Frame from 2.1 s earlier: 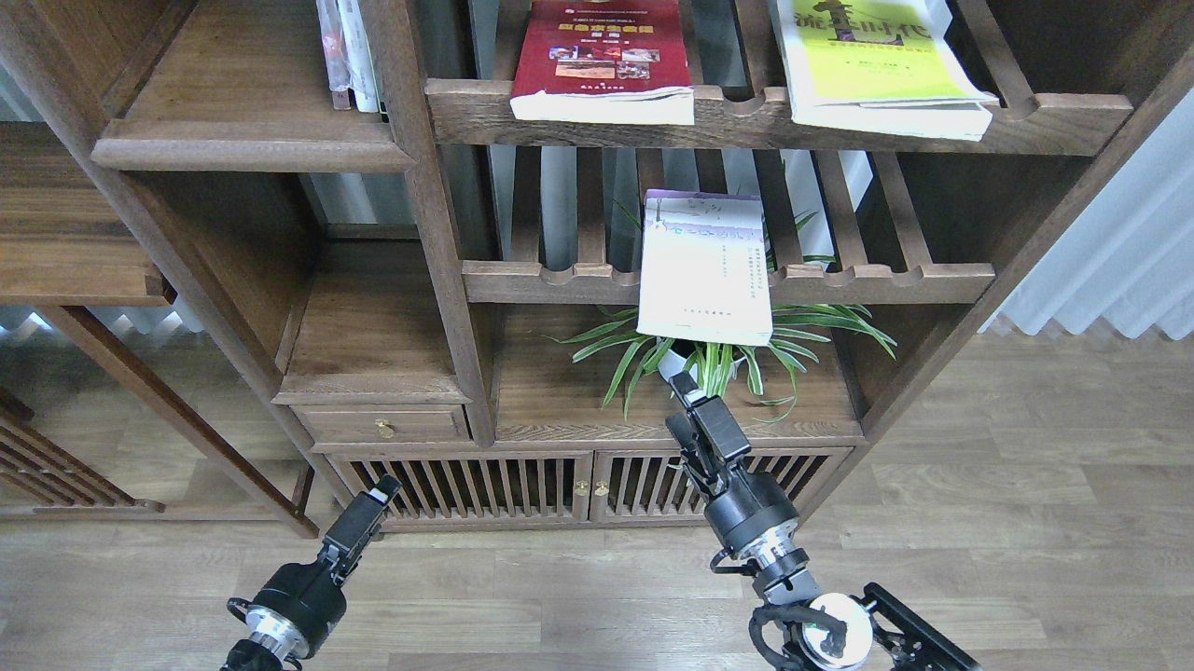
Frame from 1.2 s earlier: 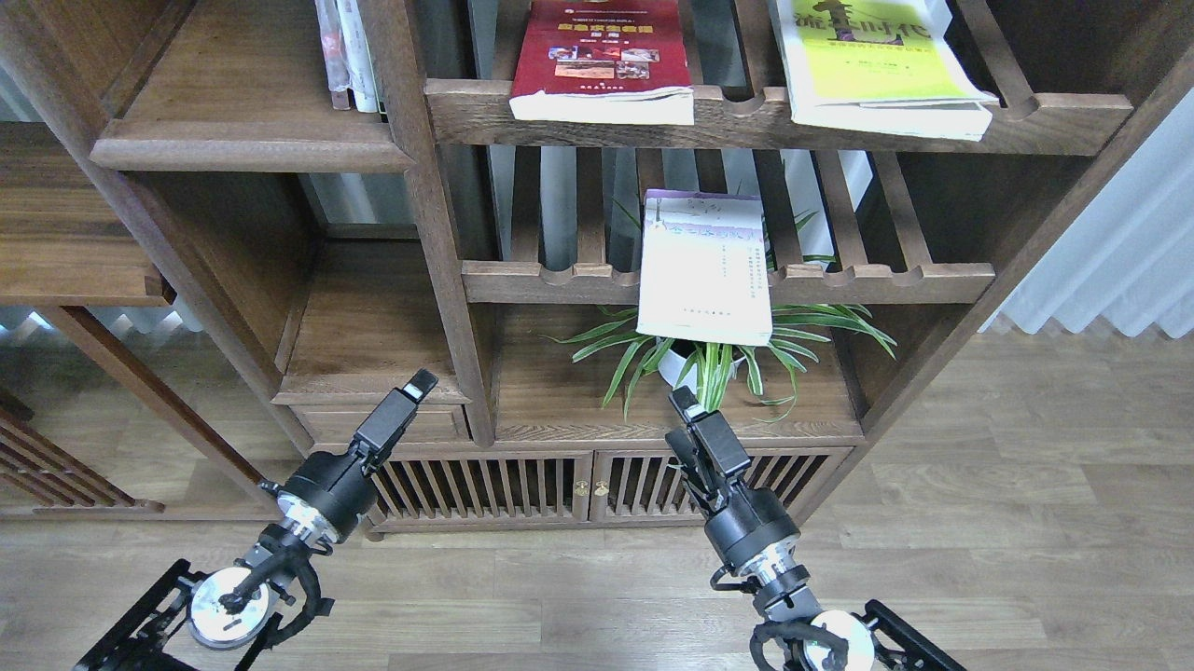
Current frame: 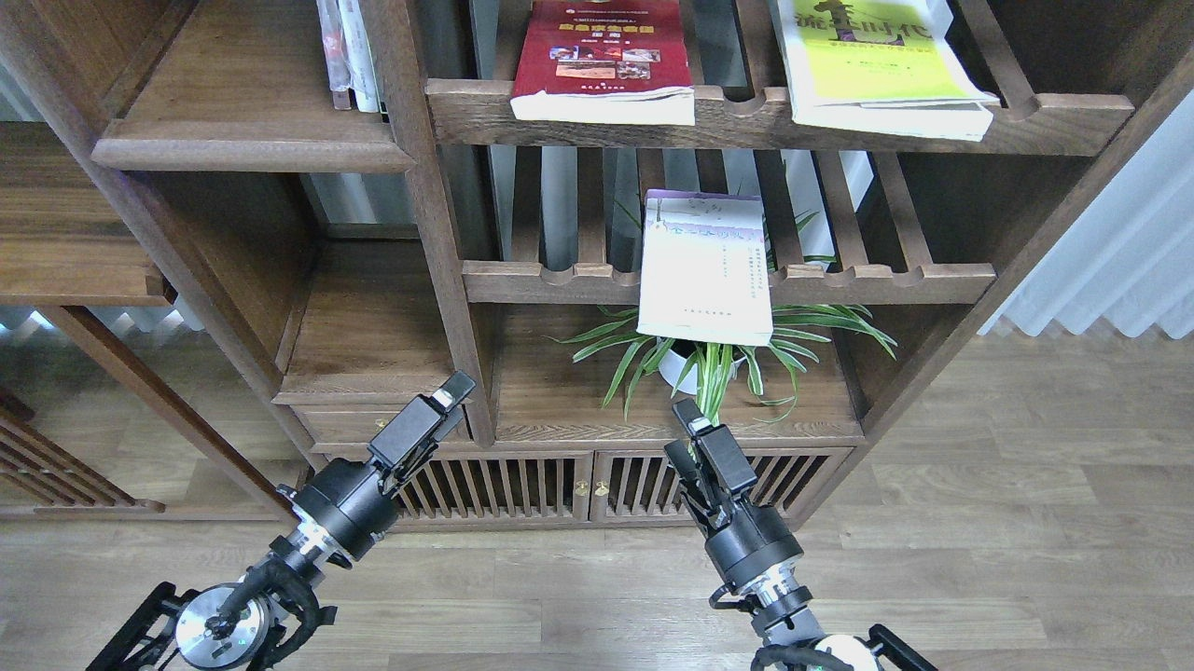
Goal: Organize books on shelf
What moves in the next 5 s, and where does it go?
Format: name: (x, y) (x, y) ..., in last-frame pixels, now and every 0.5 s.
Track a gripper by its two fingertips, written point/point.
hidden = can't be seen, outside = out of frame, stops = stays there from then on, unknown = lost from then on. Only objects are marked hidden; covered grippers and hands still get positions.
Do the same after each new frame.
white and lavender book: (705, 267) (705, 267) (705, 267) (705, 267) (705, 267) (705, 267) (705, 267) (705, 267) (701, 267) (694, 267) (671, 310)
robot's left gripper: (443, 361)/(506, 423) (435, 382)/(497, 444) (433, 384)/(495, 445) (429, 383)/(492, 444) (410, 412)/(475, 470) (397, 435)/(463, 491) (391, 433)/(458, 488) (391, 432)/(457, 487) (390, 441)/(456, 496) (397, 448)/(462, 503) (384, 396)/(456, 445)
robot's right gripper: (713, 404)/(641, 434) (713, 403)/(641, 434) (712, 402)/(640, 433) (710, 398)/(639, 429) (716, 355)/(645, 385) (730, 333)/(659, 360) (734, 314)/(664, 339) (734, 296)/(670, 321) (700, 306)/(695, 308) (673, 317)/(670, 318) (647, 350)/(644, 352)

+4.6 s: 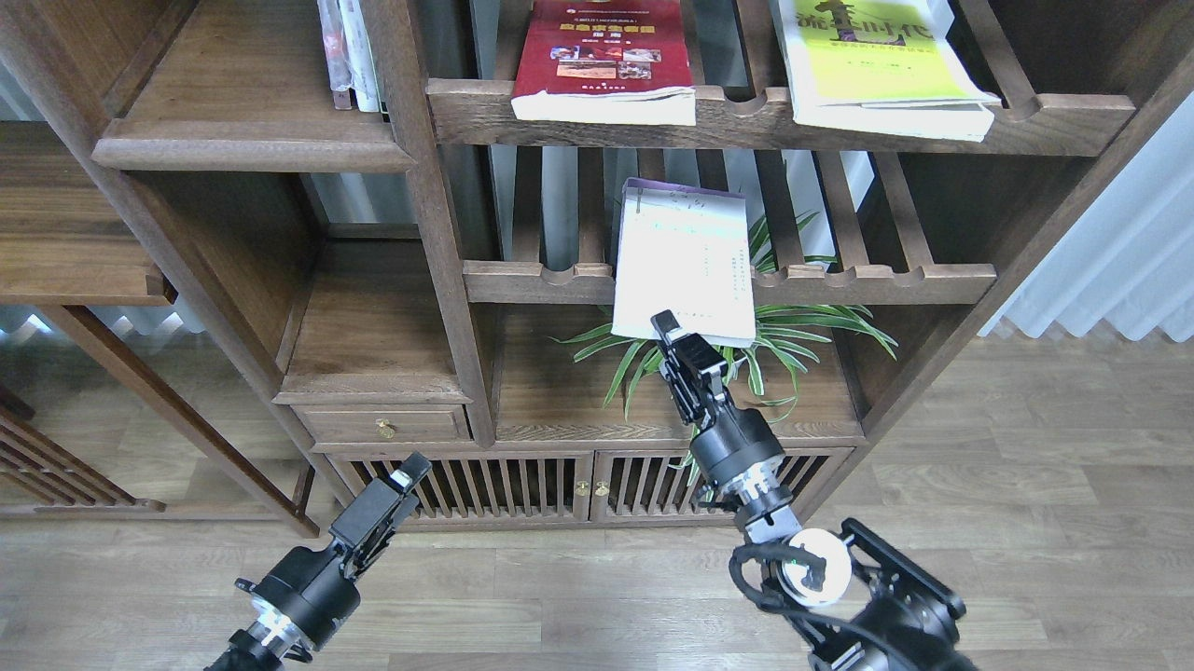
white and lavender book: (685, 263) (667, 326) (635, 400) (585, 423) (543, 443) (516, 459) (504, 471) (498, 477) (499, 477) (501, 472) (501, 464)
robot's left gripper: (397, 447)/(462, 503) (381, 391)/(455, 438) (392, 385)/(465, 434) (295, 402)/(360, 459) (317, 407)/(378, 469) (354, 414)/(408, 482) (368, 425)/(419, 495) (393, 396)/(440, 467) (431, 403)/(475, 468) (474, 416)/(498, 455) (499, 433)/(507, 446)
robot's right gripper: (667, 313)/(665, 314) (639, 382)/(636, 383) (623, 454)/(620, 456) (572, 495)/(568, 498) (541, 511)/(537, 514) (518, 530)/(515, 533) (505, 542)/(501, 546) stops

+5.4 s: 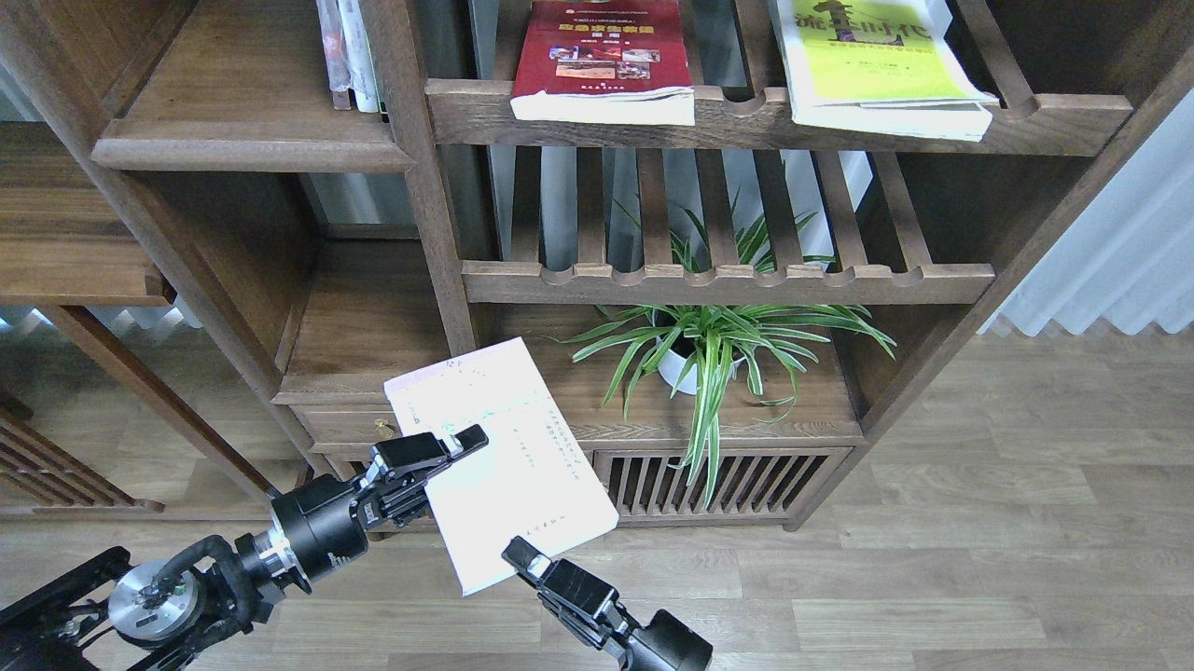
white and lavender book: (500, 464) (493, 460) (446, 486) (345, 455) (345, 430) (296, 409) (261, 364) (184, 337) (183, 283) (196, 207) (234, 182)
robot's left gripper: (497, 440)/(500, 445) (490, 439)/(492, 443) (433, 470)/(436, 474) (349, 450)/(352, 453) (365, 418)/(368, 422) (299, 402)/(302, 405) (281, 352)/(285, 355) (192, 324)/(196, 327) (191, 273)/(194, 276) (214, 200)/(219, 204) (238, 173)/(244, 178)
robot's right gripper: (517, 532)/(513, 537) (568, 498)/(511, 565) (671, 461)/(612, 515) (670, 455)/(611, 508) (662, 445)/(603, 496) (665, 439)/(606, 489) (666, 436)/(607, 486) (664, 431)/(606, 482) (663, 427)/(604, 477) stops

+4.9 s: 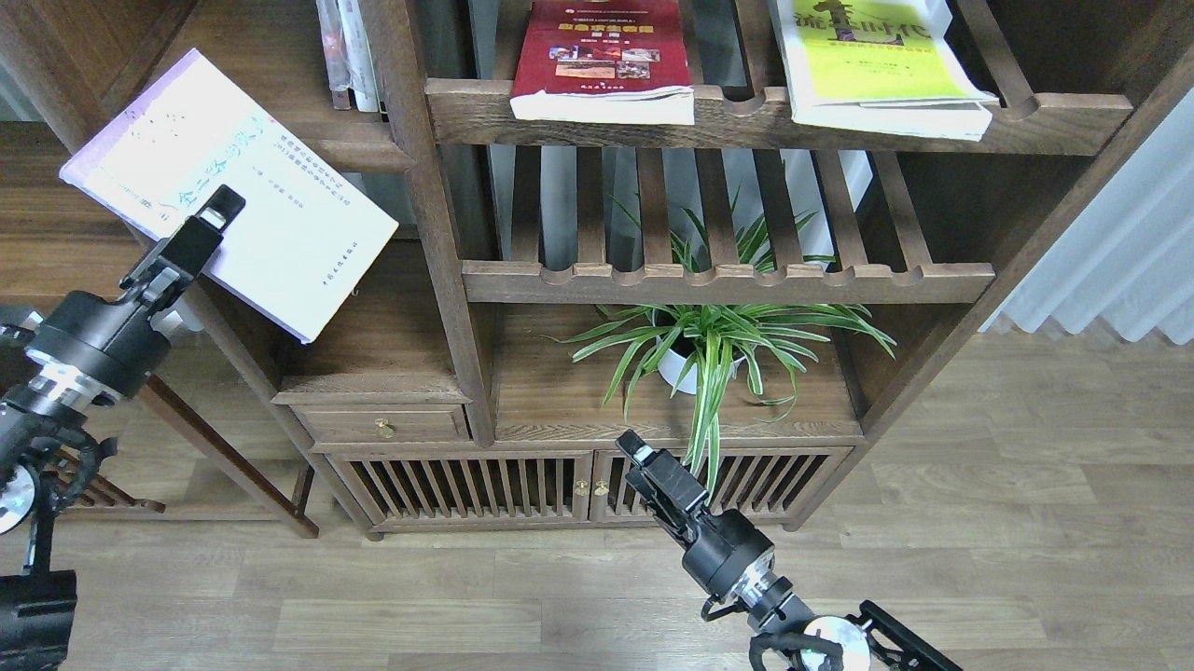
white and lavender book: (228, 194) (267, 122) (259, 64) (205, 74) (127, 44) (128, 16) (153, 11) (176, 8) (198, 5) (219, 3) (239, 2)
robot's left gripper: (239, 186)/(244, 190) (278, 110)/(283, 114) (256, 17)/(261, 24) (192, 35)/(197, 41) outside outside outside outside outside outside outside
robot's right gripper: (657, 423)/(598, 473) (659, 423)/(600, 472) (663, 412)/(603, 459) (670, 409)/(610, 455) (665, 406)/(604, 453) (661, 407)/(601, 453) stops

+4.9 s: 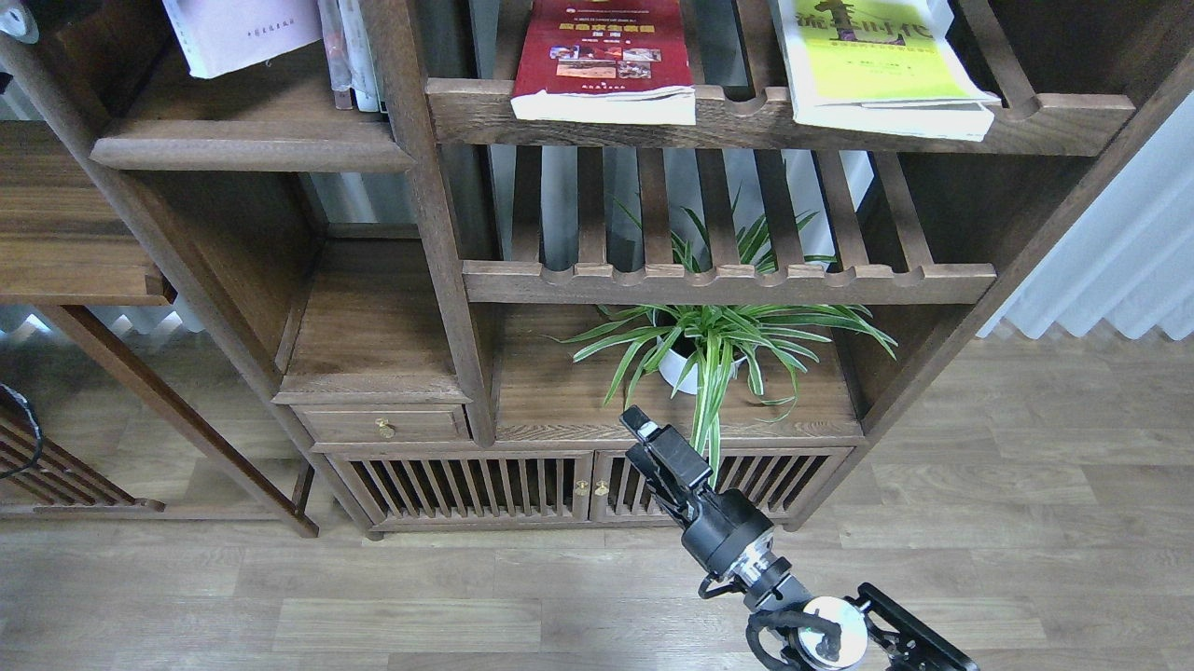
white and lavender book: (235, 2) (256, 3) (272, 7) (279, 11) (279, 16) (278, 26) (292, 31) (285, 41) stops
robot's left gripper: outside outside outside outside outside outside outside outside outside/(261, 26) outside/(254, 12) outside
robot's right gripper: (660, 400)/(598, 447) (661, 400)/(599, 446) (664, 398)/(601, 444) (673, 411)/(610, 456) (680, 411)/(616, 454) (691, 407)/(626, 447) (698, 398)/(633, 437) (705, 396)/(638, 431) stops

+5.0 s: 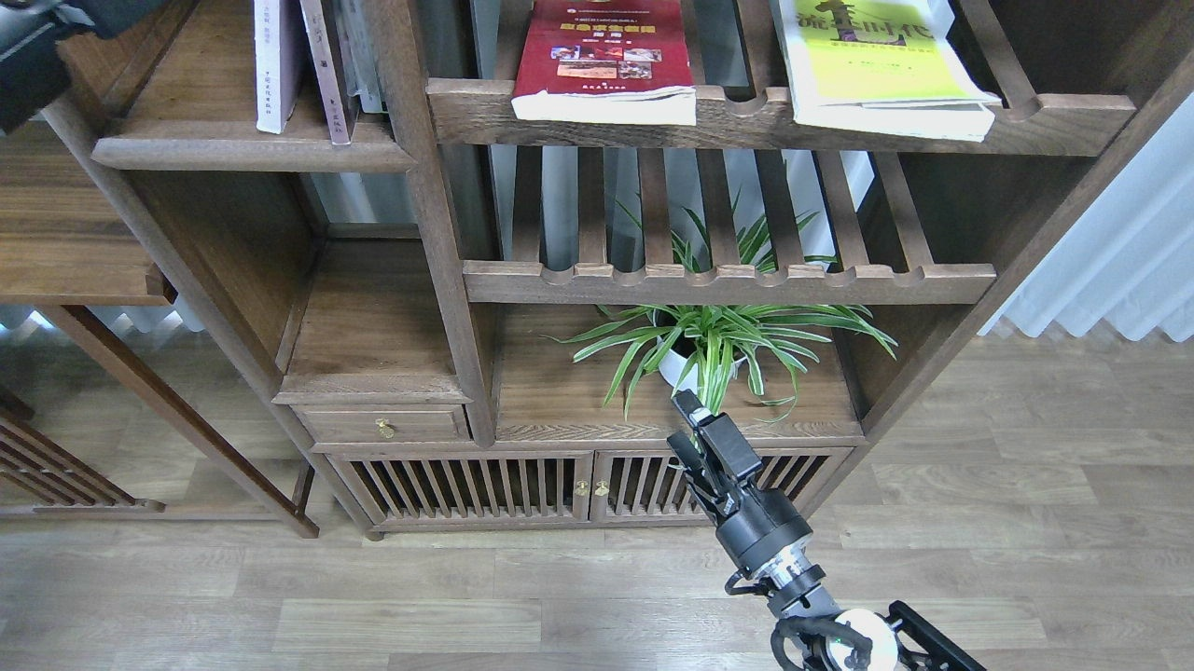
robot's left gripper: outside outside outside/(238, 23) (363, 98)/(449, 186) (379, 279)/(454, 345) (340, 268)/(422, 327) (321, 266)/(405, 323) (310, 264)/(395, 320) (308, 263)/(393, 320) (303, 264)/(388, 321) (275, 269)/(363, 322)
robot's right gripper: (710, 393)/(643, 428) (692, 380)/(622, 417) (693, 357)/(619, 395) (721, 310)/(642, 343) (780, 247)/(691, 275) (840, 180)/(749, 199) (894, 143)/(801, 153) (925, 114)/(830, 124) (943, 83)/(849, 94) (905, 74)/(900, 74) (917, 82)/(912, 83)

